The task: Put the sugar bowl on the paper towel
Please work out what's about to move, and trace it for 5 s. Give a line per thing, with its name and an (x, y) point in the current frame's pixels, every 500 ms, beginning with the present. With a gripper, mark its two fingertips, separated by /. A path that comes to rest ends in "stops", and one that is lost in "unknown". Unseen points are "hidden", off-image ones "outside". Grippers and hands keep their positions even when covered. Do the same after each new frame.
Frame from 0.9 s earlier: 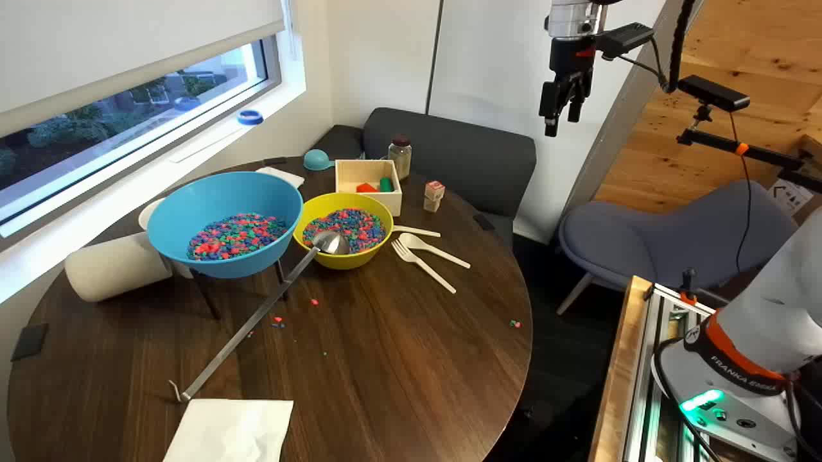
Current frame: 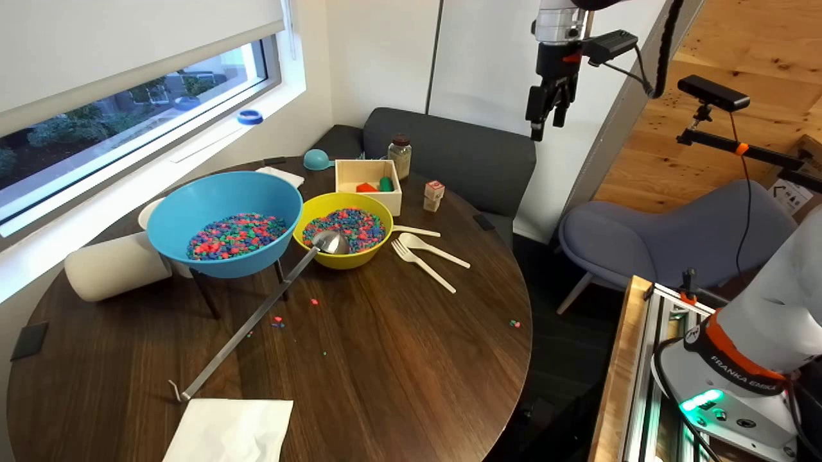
glass jar with brown lid: (399, 158) (399, 158) (399, 158) (399, 158) (399, 158) (399, 158) (400, 156) (401, 151) (405, 152) (414, 170) (420, 195)
gripper: (557, 126)/(538, 140) (491, 140)/(471, 154) (456, 136)/(435, 149) (435, 138)/(412, 151) (422, 139)/(399, 150) (417, 144)/(393, 155) (407, 151)/(394, 157) (406, 151)/(393, 157) (414, 135)/(401, 142) (423, 151)/(415, 161) (419, 180)/(419, 193)

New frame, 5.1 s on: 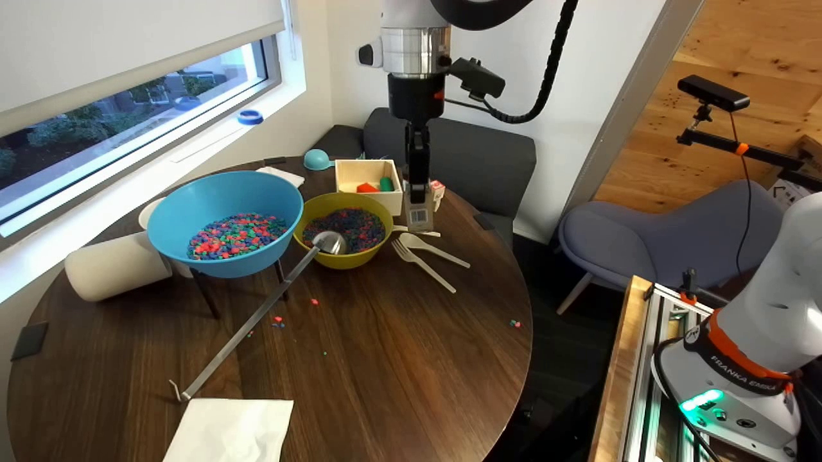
glass jar with brown lid: (419, 201) (418, 225) (415, 236) (405, 266) (369, 317) (316, 353) (268, 399) hidden hidden (236, 422) (236, 422)
gripper: (417, 186)/(419, 199) (415, 210)/(421, 224) (415, 210)/(421, 223) (400, 247)/(412, 266) (360, 294)/(381, 321) (305, 330)/(325, 359) (263, 375)/(284, 406) (225, 399)/(249, 432) (186, 367)/(232, 433) (253, 281)/(283, 353) (334, 153)/(339, 217)

